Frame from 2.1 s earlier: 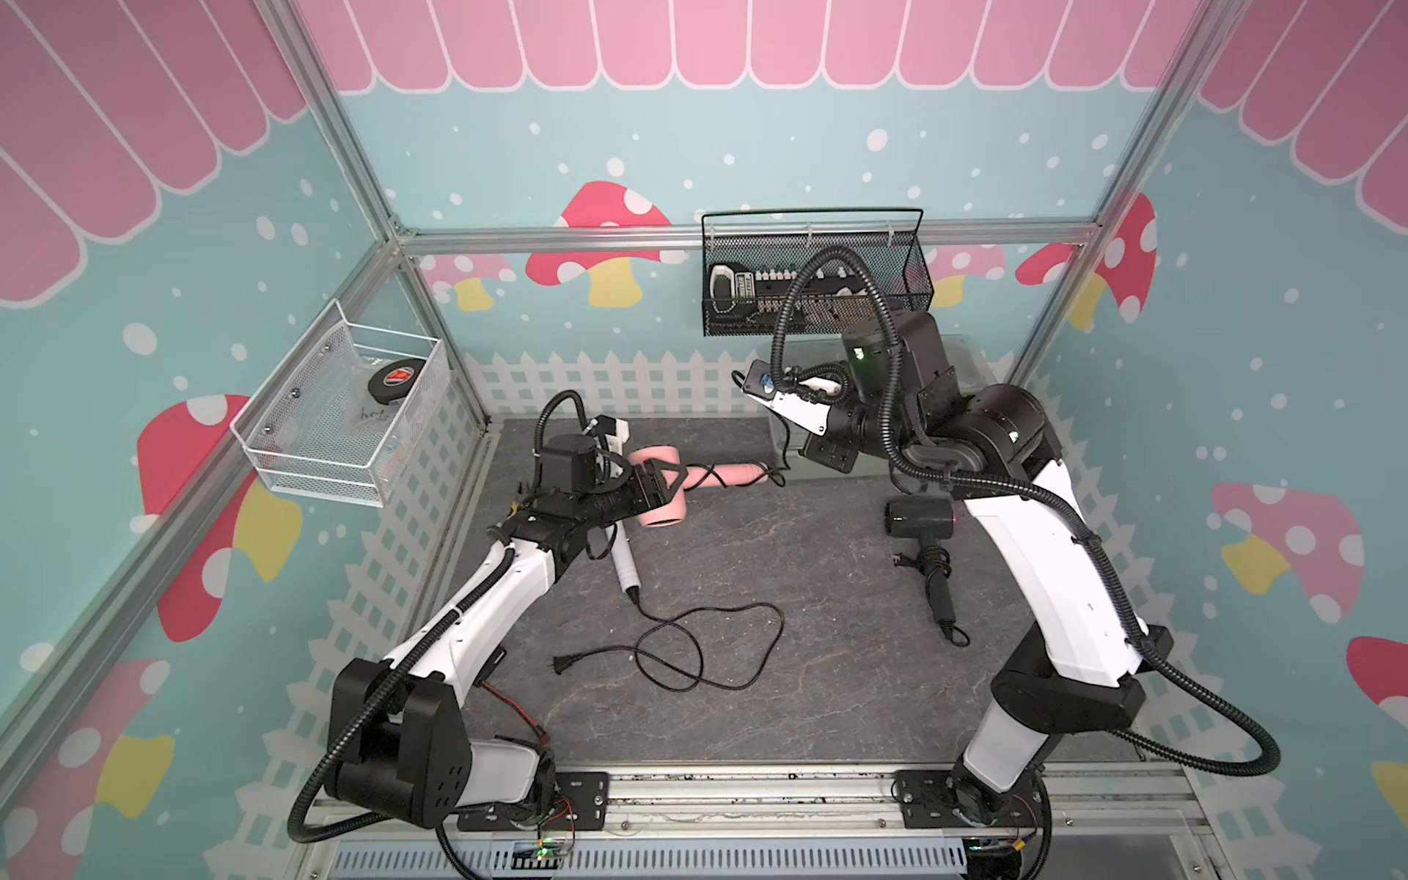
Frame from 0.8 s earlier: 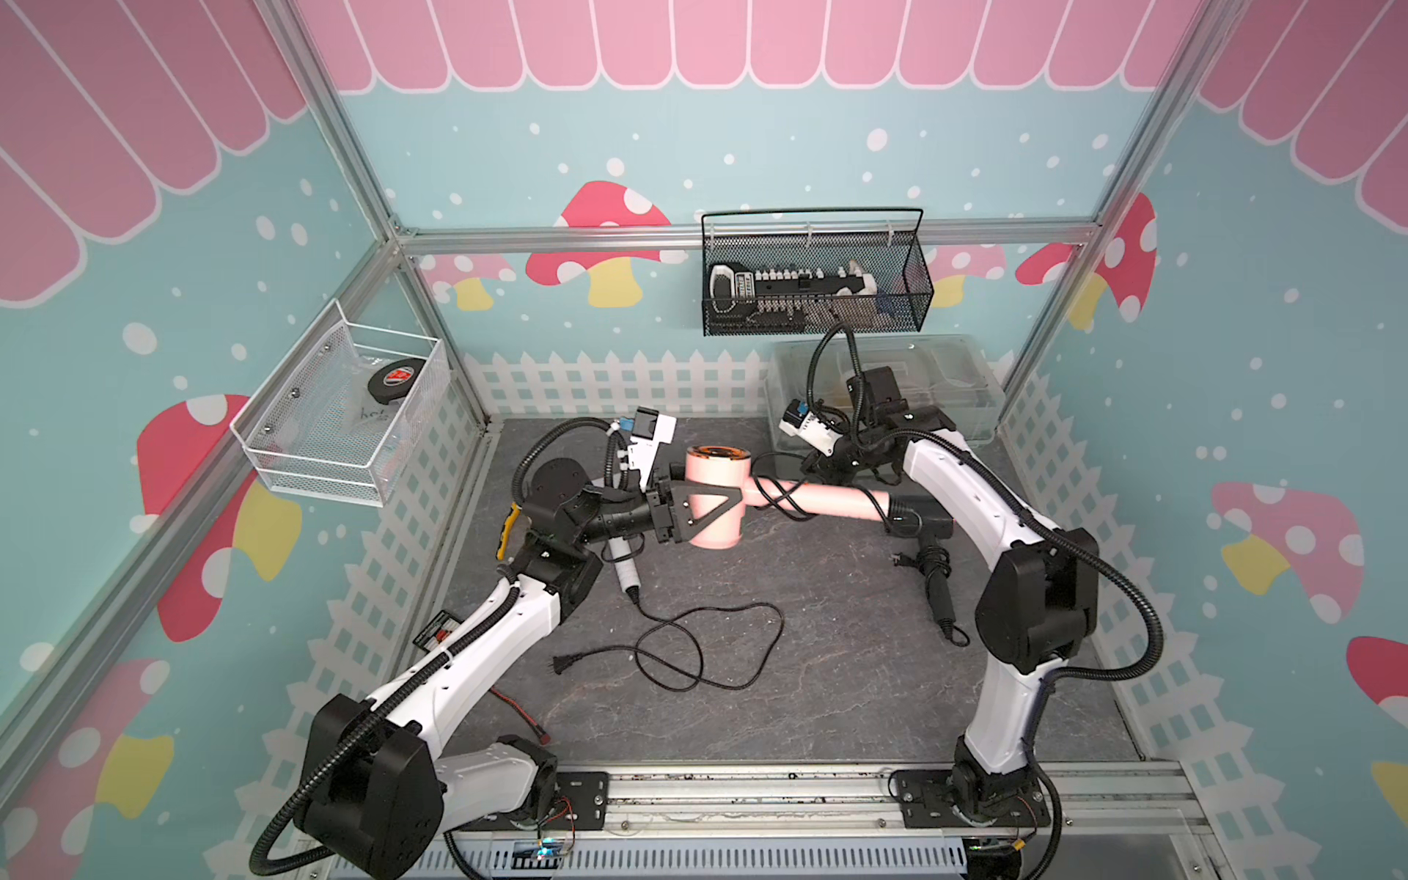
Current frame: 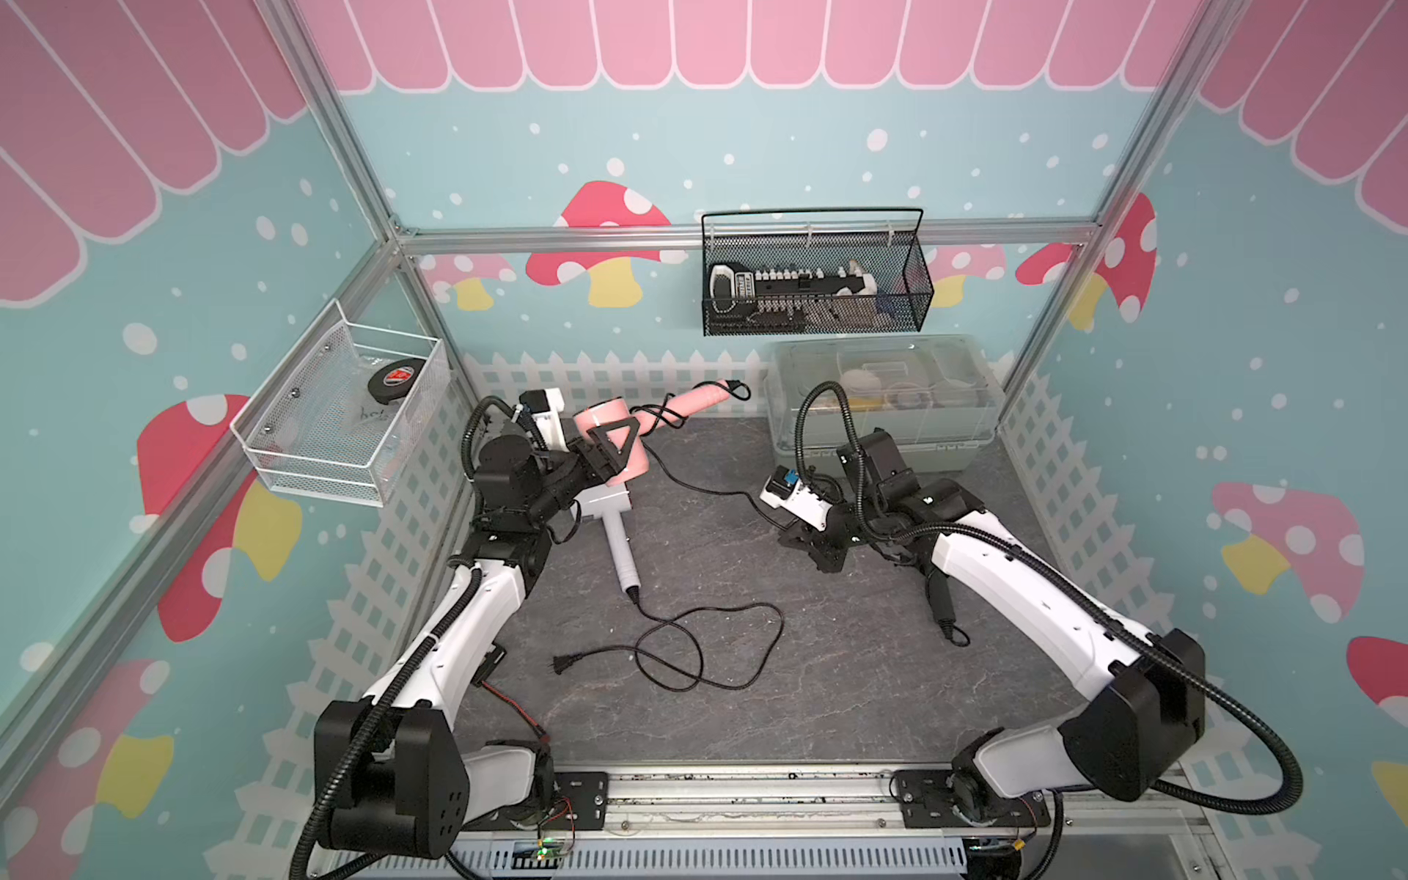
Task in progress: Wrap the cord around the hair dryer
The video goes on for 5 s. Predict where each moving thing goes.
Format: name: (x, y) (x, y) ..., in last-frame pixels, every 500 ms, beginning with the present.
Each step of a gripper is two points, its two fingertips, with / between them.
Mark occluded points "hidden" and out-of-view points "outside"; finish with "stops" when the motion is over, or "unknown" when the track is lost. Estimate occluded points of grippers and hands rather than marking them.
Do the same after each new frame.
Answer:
pink hair dryer: (638, 429) (618, 447) (704, 510) (749, 538) (761, 531) (718, 467) (693, 451) (683, 451) (715, 497) (744, 539) (749, 536)
robot's left gripper: (610, 433)/(634, 423) (590, 455)/(618, 442) (673, 503)/(702, 503) (745, 547)/(765, 561) (729, 507)/(744, 521) (693, 454)/(701, 456) (677, 440)/(688, 434) (650, 460)/(668, 447) (692, 486)/(723, 487) (720, 527)/(746, 540) (719, 532)/(743, 544)
robot's right gripper: (782, 540)/(783, 539) (791, 536)/(792, 534) (790, 447)/(790, 445) (790, 406)/(791, 404) (798, 468)/(798, 467) (789, 501)/(790, 500) (742, 548)/(743, 547) (734, 579)/(735, 577) (757, 521)/(757, 519) (776, 474)/(777, 473) (768, 512)/(768, 511)

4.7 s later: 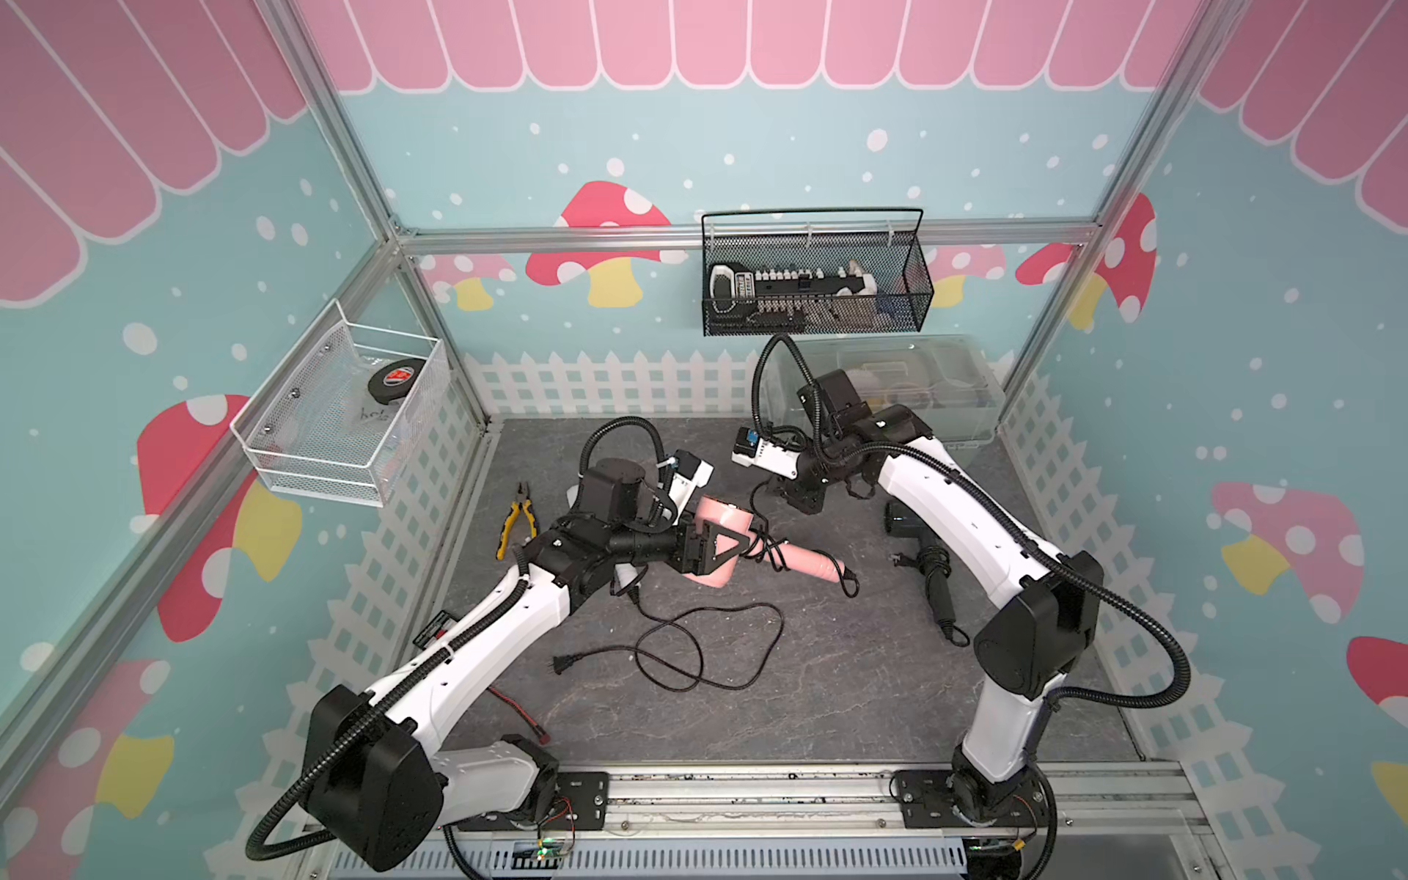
pink hair dryer: (750, 548) (748, 528) (746, 515) (748, 515) (748, 513) (746, 510) (745, 508) (738, 502) (724, 491) (719, 504) (722, 513)
robot's left gripper: (720, 530)/(746, 543) (713, 518)/(734, 528) (718, 500)/(734, 508) (719, 499)/(734, 508) (720, 498)/(734, 507) (720, 496)/(735, 505) (720, 497)/(735, 506) (710, 485)/(724, 493) (696, 478)/(711, 486) (691, 490)/(709, 498) (697, 498)/(715, 507)
robot's right gripper: (770, 491)/(770, 489) (772, 518)/(772, 517) (772, 508)/(772, 507) (776, 509)/(777, 502) (778, 520)/(779, 506) (779, 527)/(780, 503) (781, 539)/(786, 513) (791, 541)/(802, 515) (809, 537)/(833, 511) (828, 530)/(858, 495) (803, 519)/(823, 483)

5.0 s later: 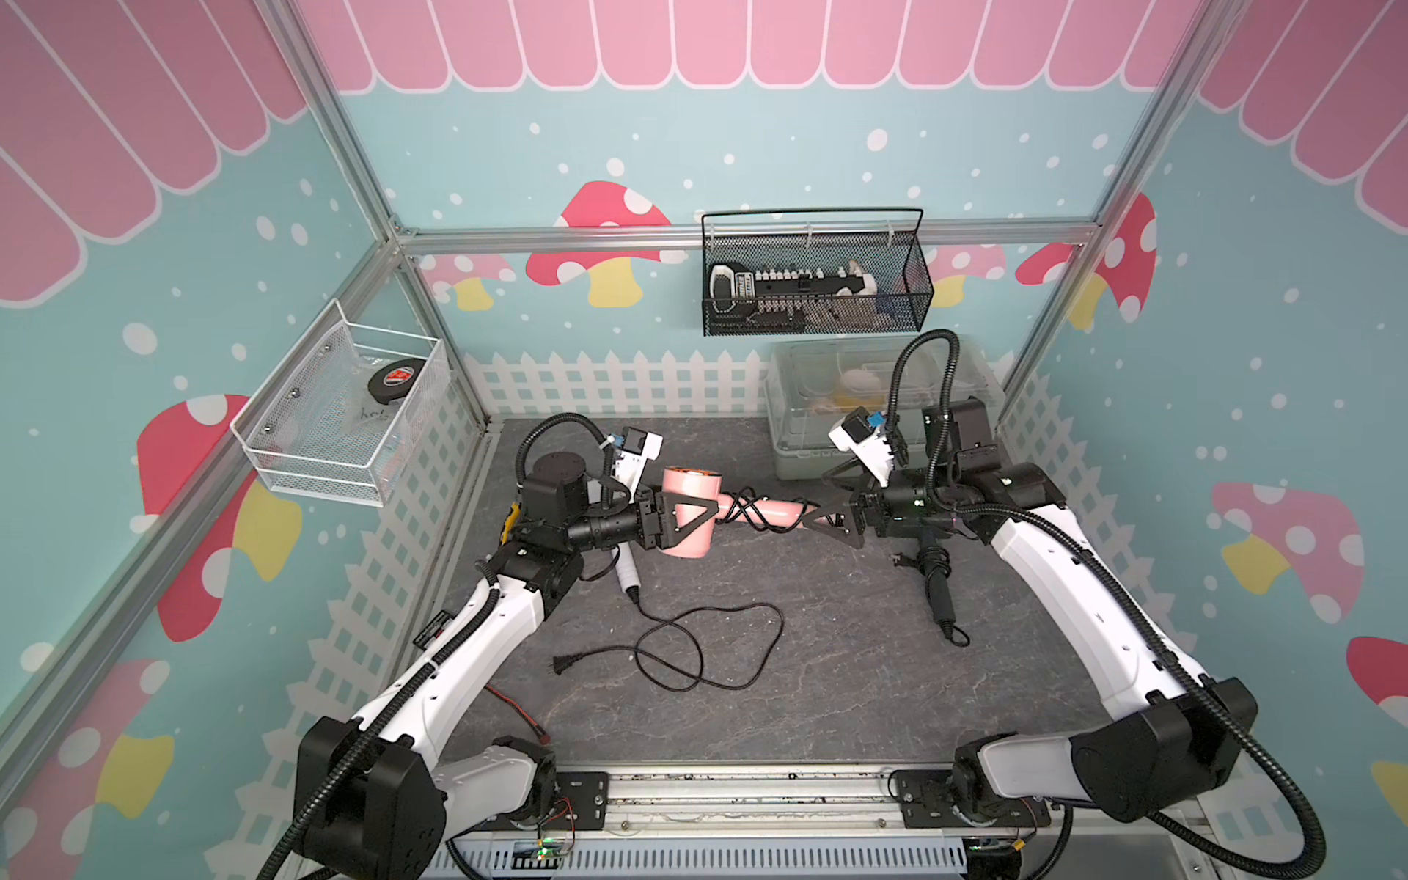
pink hair dryer: (722, 513) (724, 517) (725, 524) (730, 535) (734, 538) (749, 535) (784, 535) (834, 544) (836, 559) stops
robot's left gripper: (697, 498)/(715, 507) (699, 500)/(718, 510) (696, 507)/(716, 516) (702, 516)/(723, 529) (703, 517)/(725, 530) (715, 510)/(740, 522) (726, 486)/(763, 502) (732, 473)/(771, 489) (732, 472)/(770, 488) (725, 481)/(765, 494) (674, 501)/(721, 503)
robot's right gripper: (803, 519)/(823, 483) (776, 535)/(789, 503) (766, 548)/(775, 521) (760, 565)/(768, 544) (760, 577)/(763, 562) (768, 582)/(770, 573) (787, 566)/(793, 560) (830, 574)/(841, 577) (828, 593)/(856, 599) (840, 597)/(879, 603) (844, 562)/(886, 565)

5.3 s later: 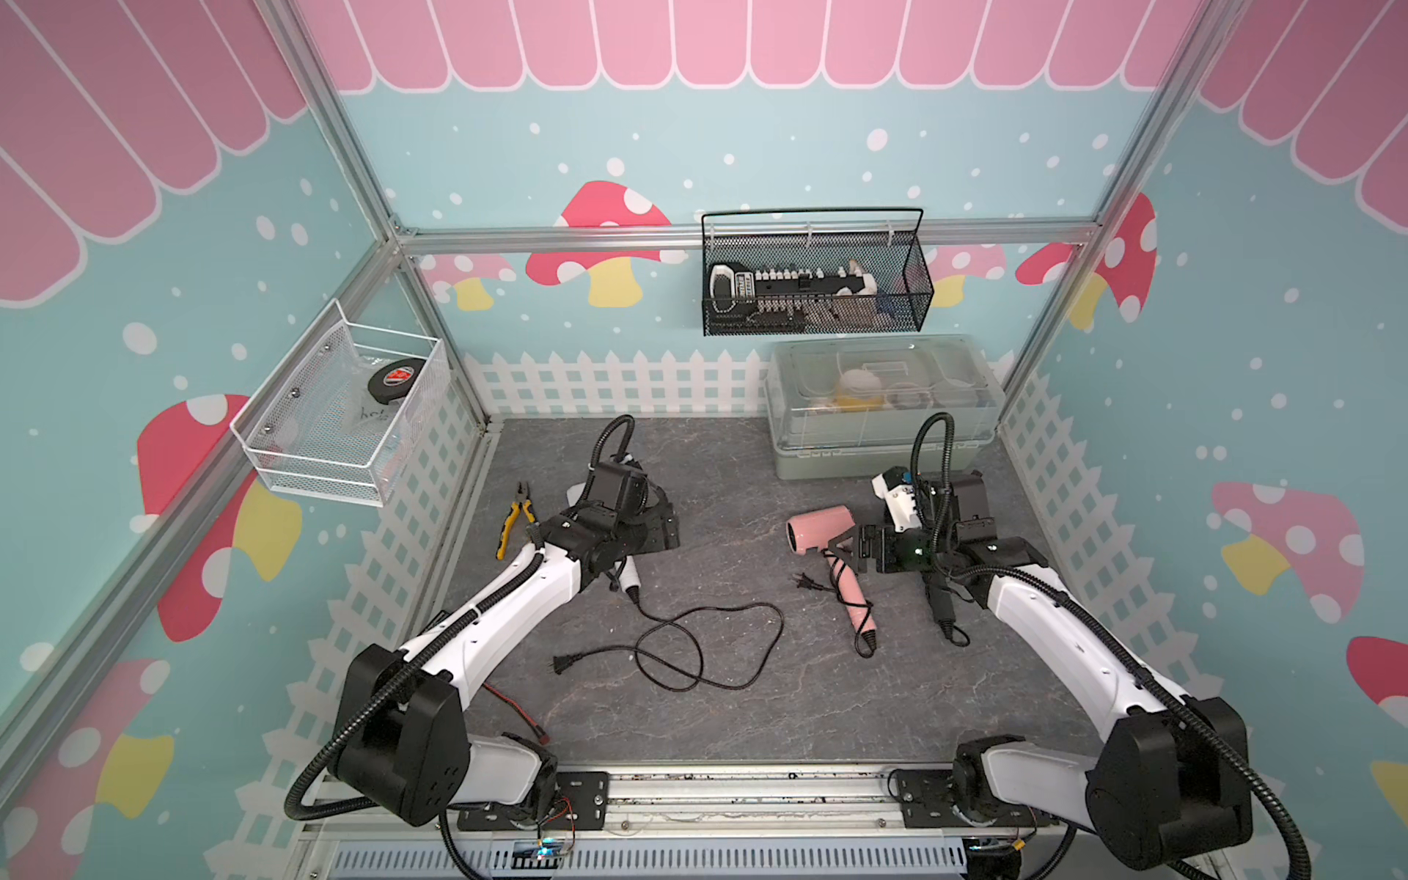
white hair dryer: (614, 532) (614, 532) (614, 532) (616, 529) (622, 501) (629, 466) (685, 419) (713, 419) stops
robot's left gripper: (627, 529)/(675, 522) (607, 570)/(639, 562) (614, 570)/(638, 563) (618, 559)/(635, 554) (621, 553)/(636, 549) (635, 503)/(651, 500) (686, 469)/(704, 471) (709, 470)/(727, 474) (720, 476)/(737, 480) (715, 474)/(733, 478) (669, 456)/(719, 467)
robot's right gripper: (831, 544)/(871, 543) (815, 546)/(857, 541) (816, 546)/(858, 541) (816, 550)/(858, 545) (816, 552)/(857, 546) (809, 543)/(850, 537) (767, 487)/(801, 476) (721, 458)/(742, 444) (712, 436)/(720, 427) (706, 431)/(709, 425) (710, 418)/(714, 412)

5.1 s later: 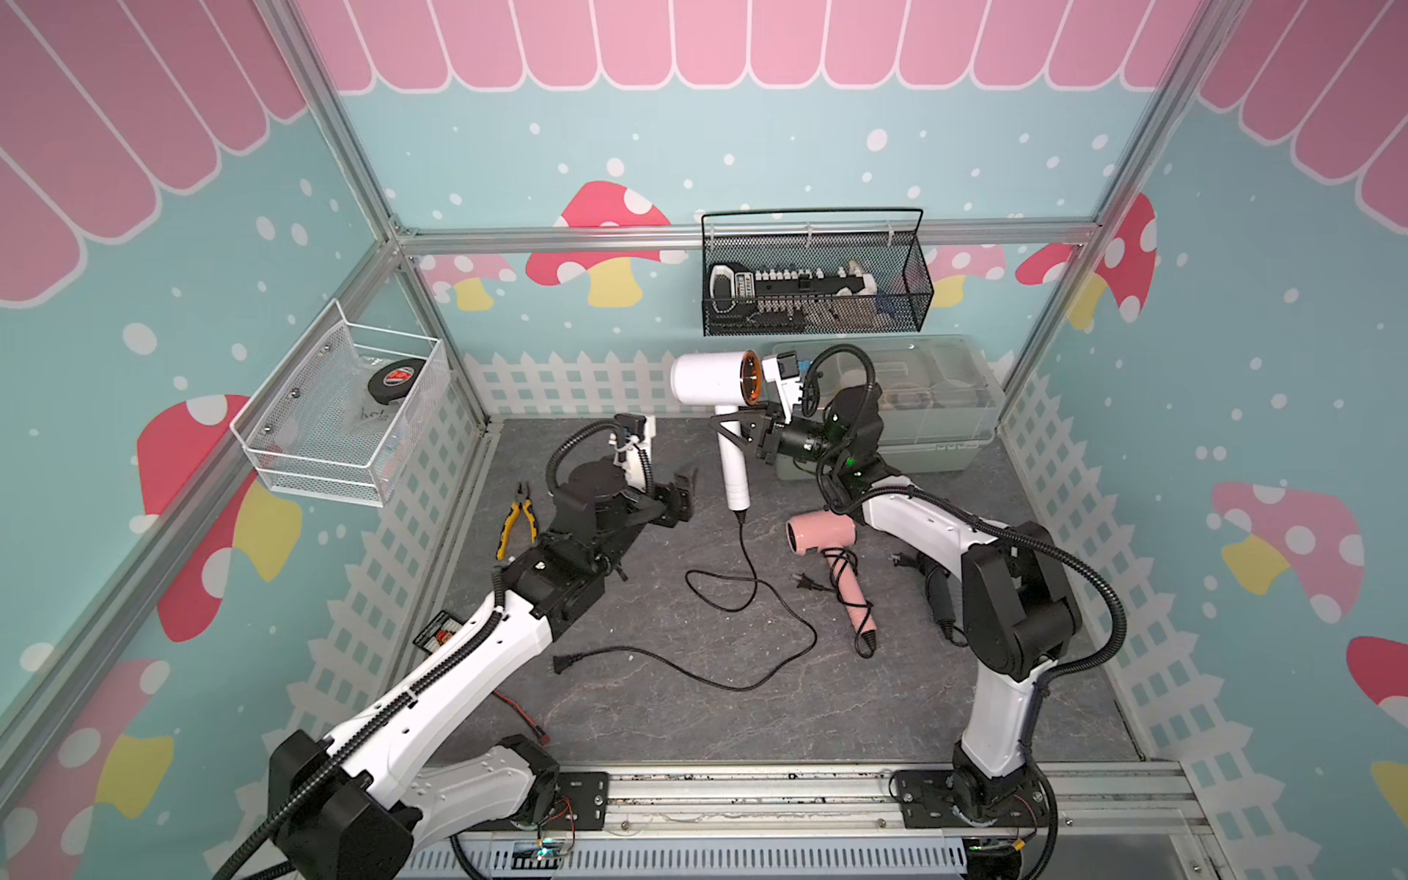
white hair dryer: (722, 409) (730, 473) (735, 495) (742, 505) (746, 507) (741, 506) (693, 489) (627, 451) (620, 442) (612, 436) (594, 425)
robot's left gripper: (645, 452)/(696, 462) (627, 453)/(670, 476) (682, 471)/(707, 501) (735, 486)/(752, 522) (734, 487)/(751, 523) (736, 488)/(752, 520) (669, 460)/(700, 491) (600, 430)/(644, 457) (593, 424)/(639, 448) (583, 420)/(631, 441) (559, 414)/(610, 433)
robot's right gripper: (712, 418)/(716, 412) (724, 488)/(724, 481) (733, 523)/(730, 511) (742, 536)/(737, 524) (750, 528)/(745, 517) (752, 525)/(745, 512) (758, 499)/(748, 471) (765, 494)/(783, 468) (738, 543)/(770, 519) (747, 550)/(780, 534) (742, 564)/(765, 553)

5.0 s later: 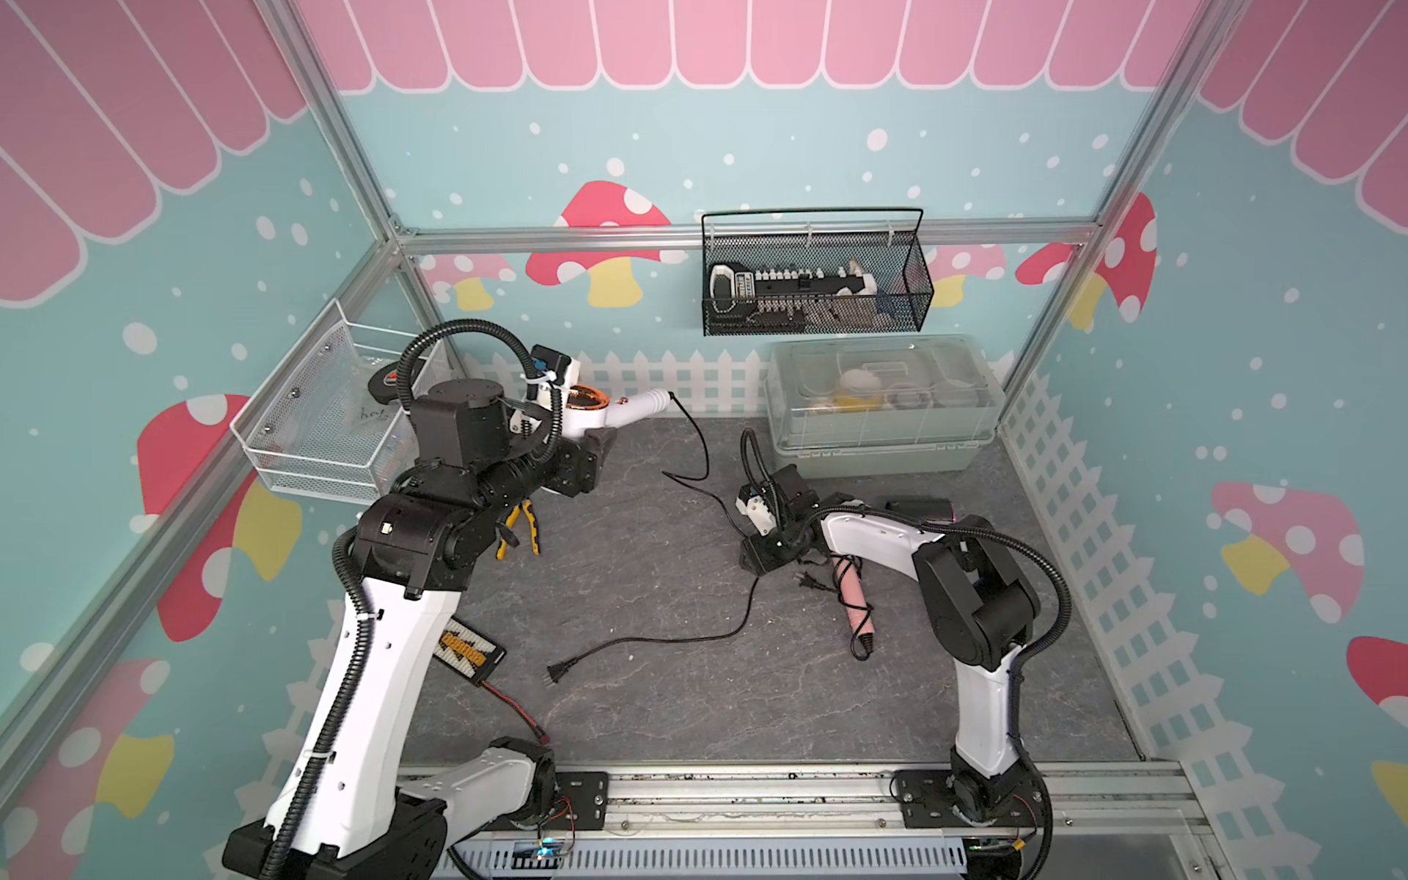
white hair dryer: (594, 425) (576, 418) (493, 387) (527, 382) (604, 411) (659, 442) (689, 484) (711, 506) (730, 484) (708, 431) (685, 380)
robot's left gripper: (559, 414)/(610, 433) (536, 411)/(589, 426) (456, 395)/(511, 389) (507, 390)/(554, 390) (578, 399)/(614, 406) (657, 433)/(682, 447) (666, 469)/(692, 493) (691, 490)/(709, 515) (716, 464)/(722, 494) (697, 418)/(702, 450) (671, 363)/(680, 389)
robot's right gripper: (742, 564)/(765, 553) (753, 546)/(754, 546) (836, 430)/(838, 429) (843, 416)/(845, 415) (816, 327)/(817, 325) (785, 356)/(786, 354) (788, 360)/(789, 358) (789, 349)/(789, 347) (784, 362)/(785, 360) (795, 407)/(795, 406) (771, 448)/(772, 447)

